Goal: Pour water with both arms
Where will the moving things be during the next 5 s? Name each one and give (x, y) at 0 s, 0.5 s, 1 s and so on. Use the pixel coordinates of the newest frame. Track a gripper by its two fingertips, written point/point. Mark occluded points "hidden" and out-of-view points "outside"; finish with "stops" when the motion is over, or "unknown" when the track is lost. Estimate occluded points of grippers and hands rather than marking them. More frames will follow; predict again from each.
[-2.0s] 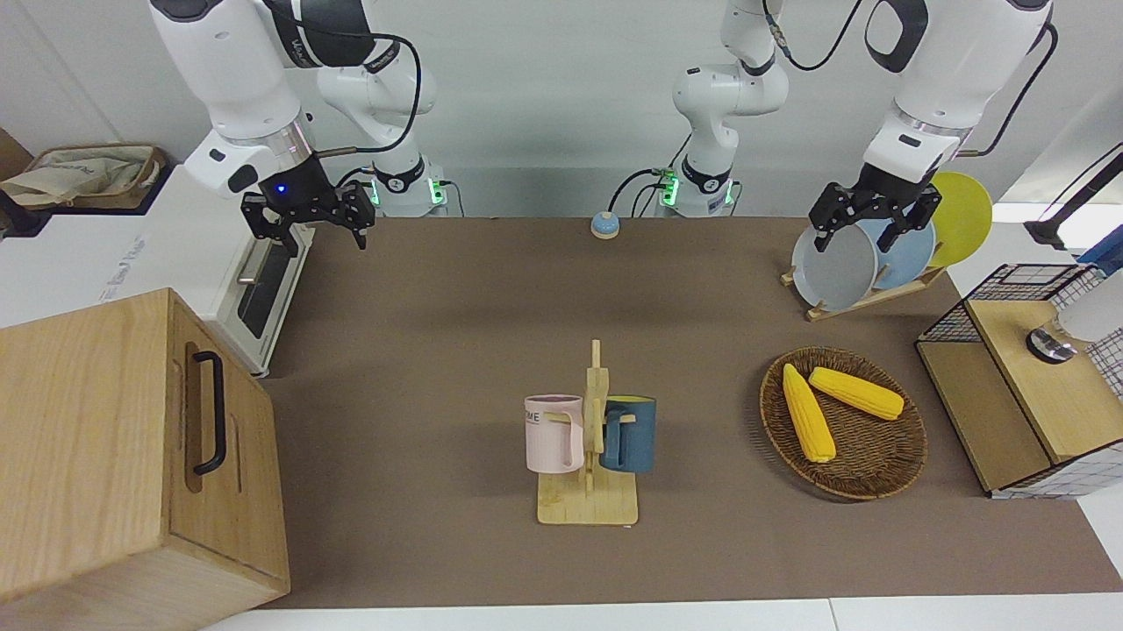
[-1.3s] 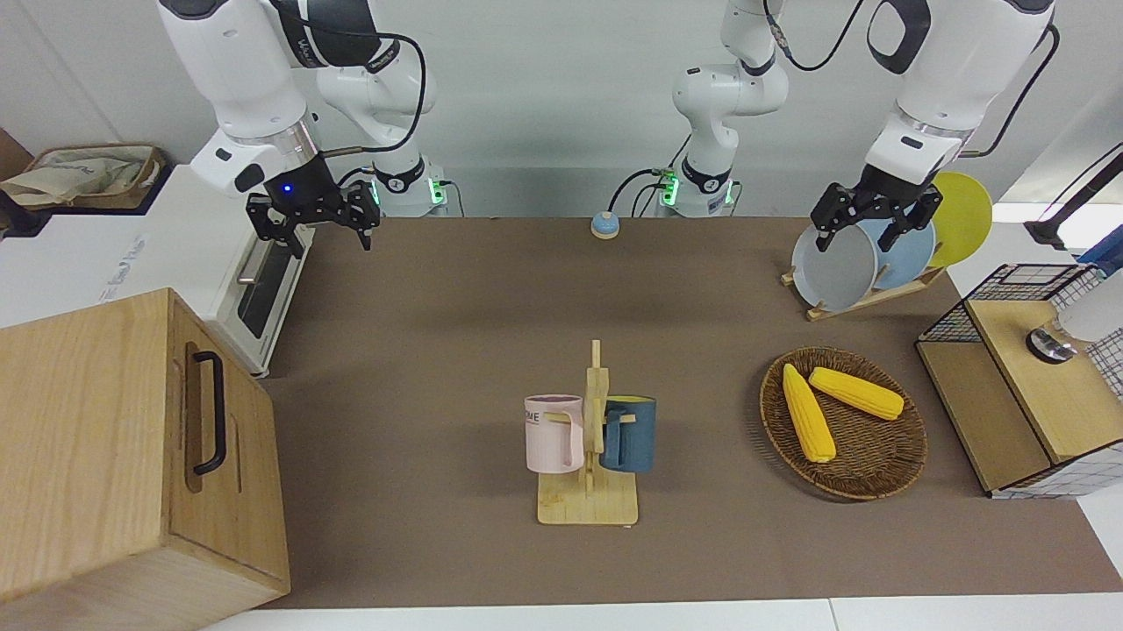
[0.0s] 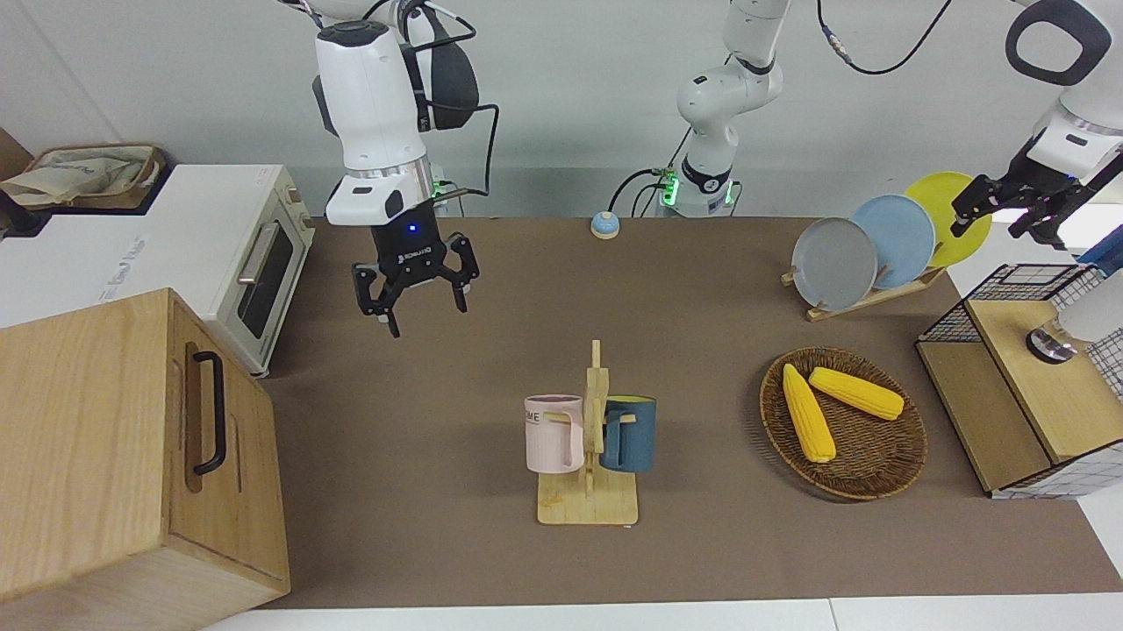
left gripper: (395, 337)/(463, 310) (425, 353)/(487, 326) (456, 370)/(511, 343) (486, 386)/(535, 358) (494, 398)/(540, 369) (500, 409)/(544, 379) (504, 420)/(547, 389) (495, 426)/(543, 397) (501, 425)/(547, 400) (511, 424)/(552, 400) (516, 423)/(550, 401)
right gripper: (956, 233)/(1016, 235) (983, 236)/(1038, 242) (1010, 239)/(1060, 249) (1035, 242)/(1081, 256) (1042, 258)/(1086, 270) (1050, 276)/(1092, 285) (1057, 293)/(1098, 300) (1065, 305)/(1101, 304) (1064, 314)/(1096, 297) (1060, 322)/(1091, 304) (1061, 325)/(1090, 306)

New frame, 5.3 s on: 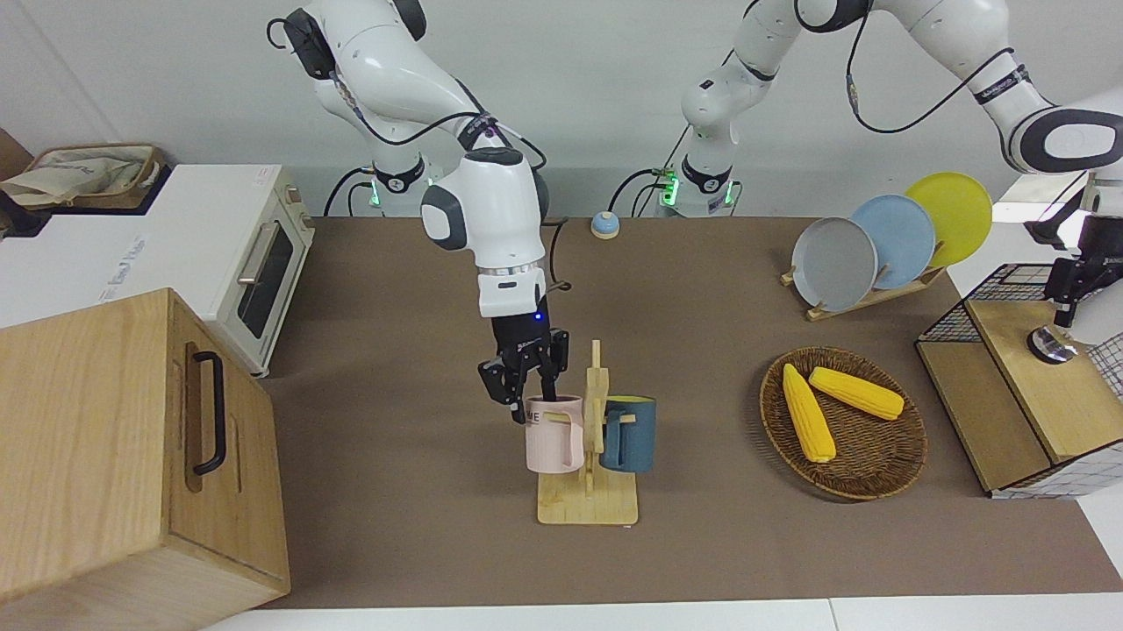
left gripper: (519, 422)/(549, 401) (520, 424)/(543, 404) (523, 424)/(540, 407) (526, 423)/(535, 411) stops

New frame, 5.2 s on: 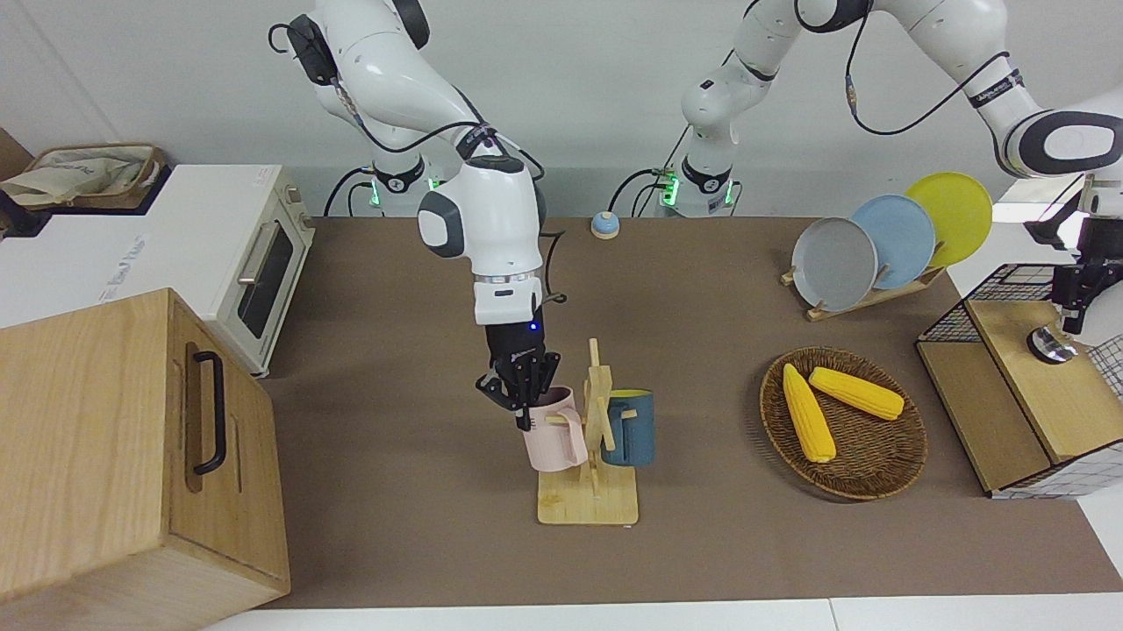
pink mug: (555, 429) (554, 429) (552, 429) (548, 427) (543, 426) (532, 423) (513, 418) (495, 409) (475, 389) (455, 370) (458, 348)
white bottle with metal top: (1093, 319) (1093, 319) (1093, 319) (1093, 319) (1093, 319) (1093, 319) (1096, 312) (1100, 300) (1094, 275) (1089, 251) (1080, 232)
left gripper: (525, 429)/(532, 417) (524, 429)/(531, 417) (522, 429)/(529, 417) (518, 427)/(525, 415) (513, 426)/(520, 413) (503, 423)/(510, 412) (484, 418)/(491, 407) (465, 407)/(472, 397) (444, 388)/(451, 379) (423, 370)/(430, 360) (425, 346)/(433, 338)
right gripper: (1072, 333)/(1081, 307) (1072, 333)/(1081, 307) (1072, 333)/(1081, 307) (1072, 334)/(1081, 308) (1072, 335)/(1081, 308) (1072, 335)/(1081, 308) (1077, 328)/(1085, 302) (1086, 315)/(1093, 289) (1080, 289)/(1086, 264) (1074, 263)/(1080, 238) (1064, 243)/(1070, 218)

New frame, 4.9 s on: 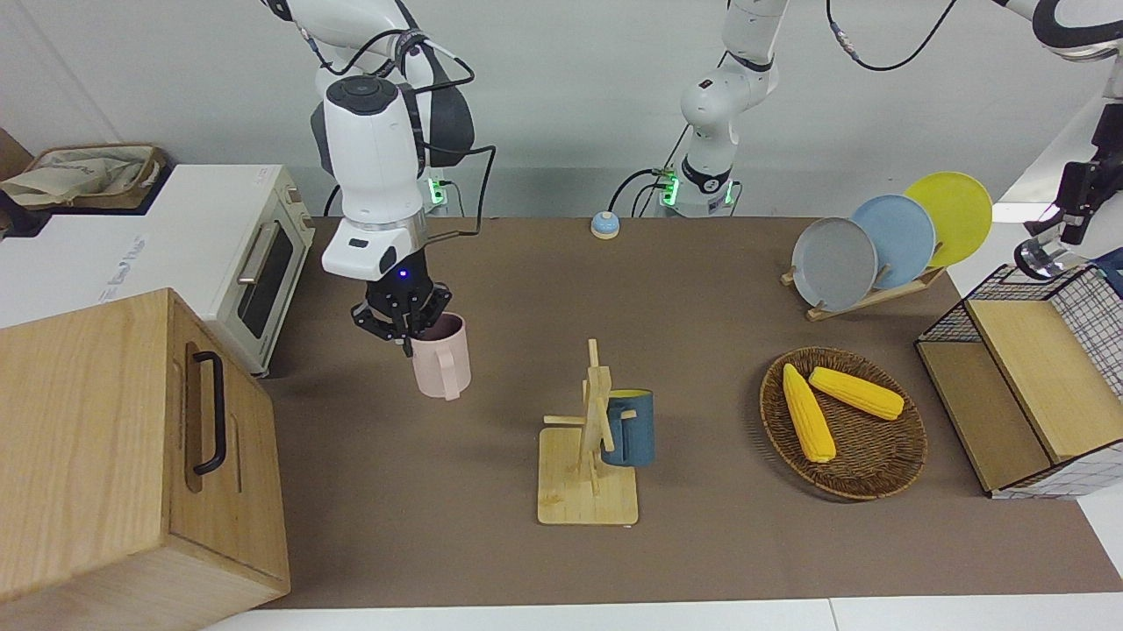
pink mug: (440, 356) (506, 325) (566, 294) (621, 267) (676, 264) (700, 288) (713, 307) (717, 316) (719, 321) stops
white bottle with metal top: (1084, 233) (1068, 228) (1036, 228) (974, 239) (907, 248) (876, 247) (865, 248) (862, 249) (860, 249) (848, 241) (832, 232)
left gripper: (407, 356)/(414, 347) (475, 321)/(483, 314) (538, 285)/(546, 279) (598, 254)/(605, 249) (658, 252)/(665, 247) (690, 276)/(697, 272) (704, 293)/(711, 290) (709, 302)/(716, 299) (711, 307)/(718, 303) (708, 308)/(725, 308) (700, 304)/(732, 312)
right gripper: (1070, 244)/(1076, 219) (1045, 243)/(1054, 216) (1004, 246)/(1019, 218) (937, 257)/(959, 229) (871, 264)/(897, 237) (842, 262)/(872, 237) (832, 262)/(864, 238) (829, 263)/(861, 238) (829, 263)/(860, 238) (817, 254)/(851, 231) (800, 245)/(838, 224)

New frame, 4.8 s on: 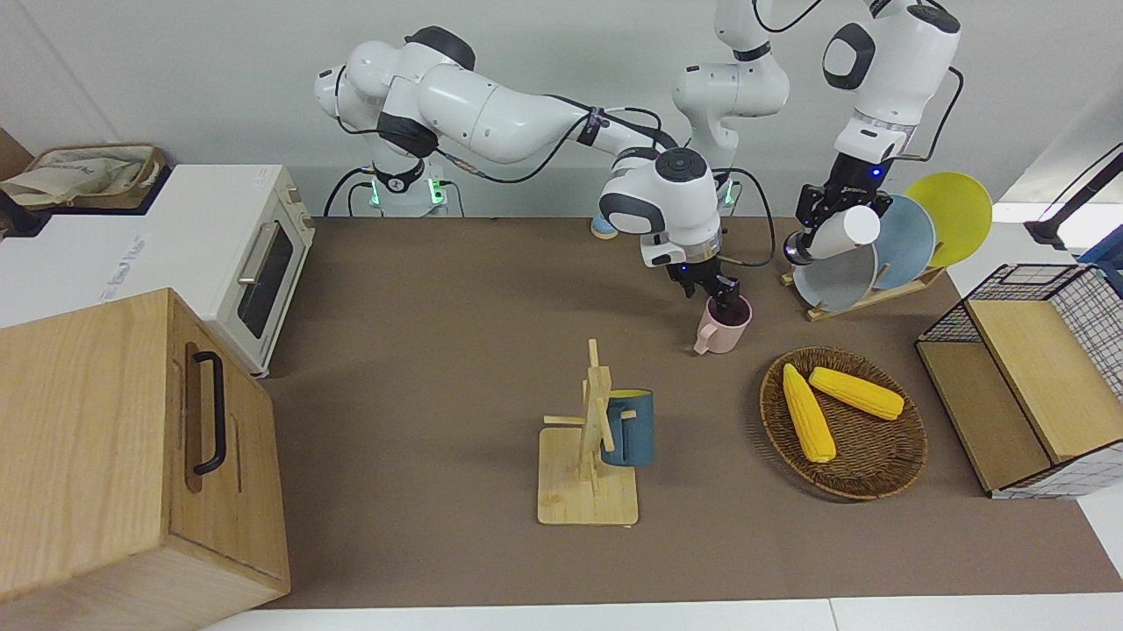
white bottle with metal top: (837, 233) (824, 231) (805, 233) (783, 236) (766, 246) (755, 257) (751, 265) (748, 272) stops
left gripper: (704, 307)/(730, 312) (695, 300)/(735, 312) (678, 289)/(729, 303) (596, 279)/(654, 287) (513, 286)/(576, 286) (433, 293)/(501, 287) (376, 292)/(445, 286) (330, 289)/(400, 283) (283, 286)/(355, 281) (278, 279)/(351, 274) (272, 268)/(348, 264)
right gripper: (805, 245)/(842, 224) (792, 244)/(831, 224) (778, 244)/(818, 226) (757, 245)/(800, 232) (740, 253)/(784, 242) (729, 263)/(774, 253) (726, 269)/(770, 258) stops

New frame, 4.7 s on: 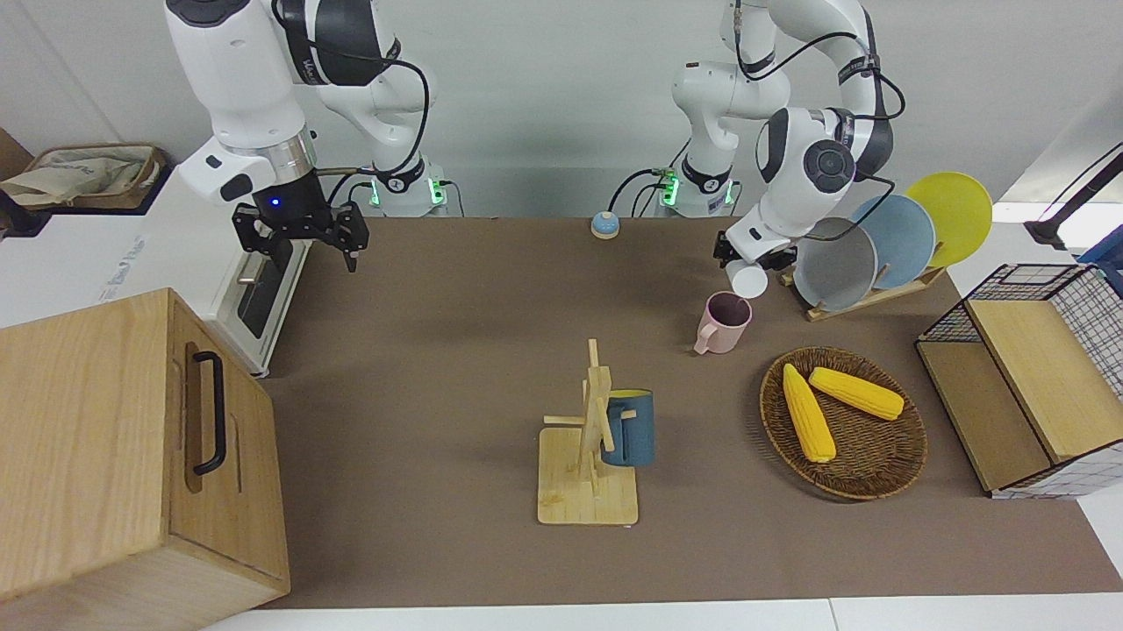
white bottle with metal top: (744, 275) (746, 273) (746, 273) (745, 271) (743, 269) (742, 266) (743, 265) (744, 263) (753, 261) (803, 264) (859, 268)
right gripper: (725, 273)/(763, 263) (726, 272)/(765, 261) (726, 272)/(765, 261) (725, 269)/(764, 259) (724, 267)/(763, 258) (723, 265)/(762, 256) (721, 265)/(763, 257) (720, 265)/(765, 258) (727, 266)/(773, 256) (775, 274)/(813, 257) (830, 282)/(859, 259)

